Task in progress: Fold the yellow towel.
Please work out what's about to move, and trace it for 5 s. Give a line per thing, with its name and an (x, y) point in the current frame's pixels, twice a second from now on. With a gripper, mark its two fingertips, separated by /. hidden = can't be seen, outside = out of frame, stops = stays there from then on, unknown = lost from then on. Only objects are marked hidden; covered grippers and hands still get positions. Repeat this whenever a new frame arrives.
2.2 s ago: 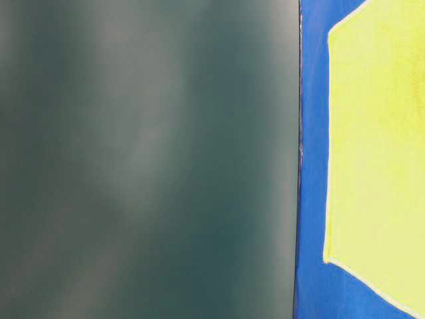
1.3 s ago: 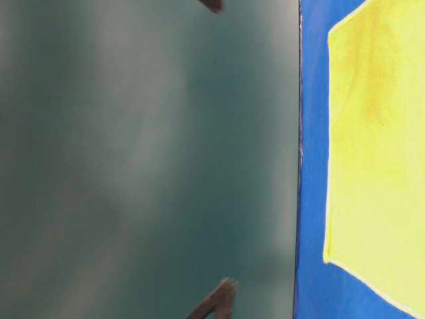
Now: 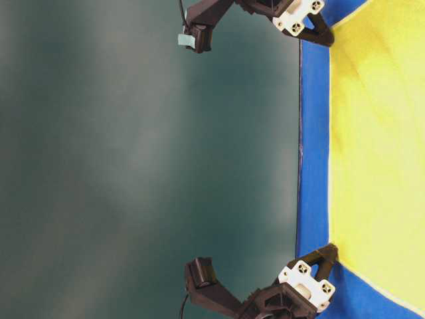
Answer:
yellow towel: (380, 152) (371, 148) (364, 146) (387, 152) (398, 156) (399, 158) (400, 158) (400, 157) (399, 155) (391, 154) (378, 153)
left gripper: (336, 249)/(332, 245) (295, 239)/(292, 236) (297, 251)/(293, 249) (362, 288)/(354, 283) (405, 311)/(396, 307) (420, 318)/(410, 317) (396, 304)/(378, 299) (367, 274)/(344, 266) (389, 268)/(368, 264) (371, 272)/(358, 269) (348, 274)/(341, 272)
right gripper: (333, 42)/(329, 45) (306, 39)/(302, 41) (295, 36)/(292, 39) outside outside outside outside outside (388, 2)/(379, 1) (367, 1)/(361, 1) (341, 2)/(337, 2)

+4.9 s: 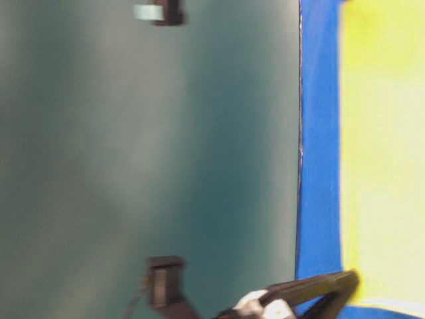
yellow towel: (384, 153) (346, 153) (307, 153) (302, 133) (323, 89) (321, 14) (361, 57) (376, 91) (377, 99) (376, 121) (379, 134)
left gripper: (356, 275)/(349, 273) (298, 265)/(290, 262) (240, 254)/(230, 252) (234, 150)/(225, 147) (257, 67)/(247, 63) (269, 0)/(252, 0) (343, 50)/(329, 48) (385, 89)/(364, 89) (402, 103)/(365, 106) (342, 181)/(304, 162) (239, 256)/(221, 236)
right gripper: (349, 0)/(345, 0) (293, 12)/(288, 14) (236, 25)/(232, 27) (216, 97)/(212, 101) (217, 104)/(213, 106) (237, 29)/(233, 32) (261, 86)/(258, 90) (269, 128)/(265, 131) (271, 139)/(268, 141) (257, 134)/(253, 137) (204, 76)/(201, 79)

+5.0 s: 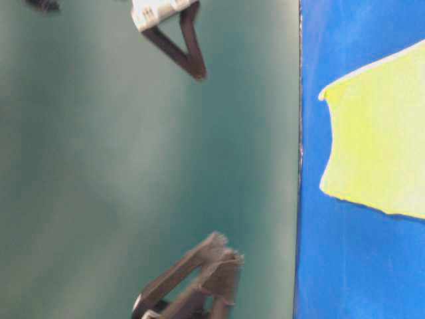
yellow towel: (379, 134) (379, 134) (379, 134) (379, 134) (379, 134) (378, 134) (374, 136) (362, 138) (364, 136) (388, 133) (396, 131)
left gripper: (239, 256)/(220, 236) (243, 238)/(229, 224) (248, 219)/(238, 211) (266, 200)/(260, 197) (324, 181)/(318, 179) (342, 174)/(338, 172) (333, 174)/(328, 172) (307, 178)/(303, 176) (319, 184)/(312, 181) (399, 199)/(390, 197) (424, 205)/(411, 207)
right gripper: (204, 76)/(201, 79) (220, 70)/(217, 72) (237, 63)/(234, 66) (267, 66)/(264, 69) (327, 93)/(323, 96) (341, 95)/(338, 99) (331, 95)/(328, 98) (303, 94)/(299, 97) (305, 78)/(301, 82) (368, 65)/(363, 69) (401, 61)/(396, 65)

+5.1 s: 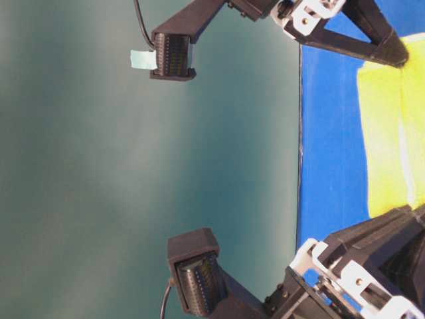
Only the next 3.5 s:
left gripper: (424, 206)/(410, 208) (381, 235)/(372, 220) (265, 290)/(250, 262) outside outside outside outside outside
right gripper: (406, 60)/(400, 65) (374, 49)/(350, 56) (248, 27)/(238, 42) outside outside outside outside outside

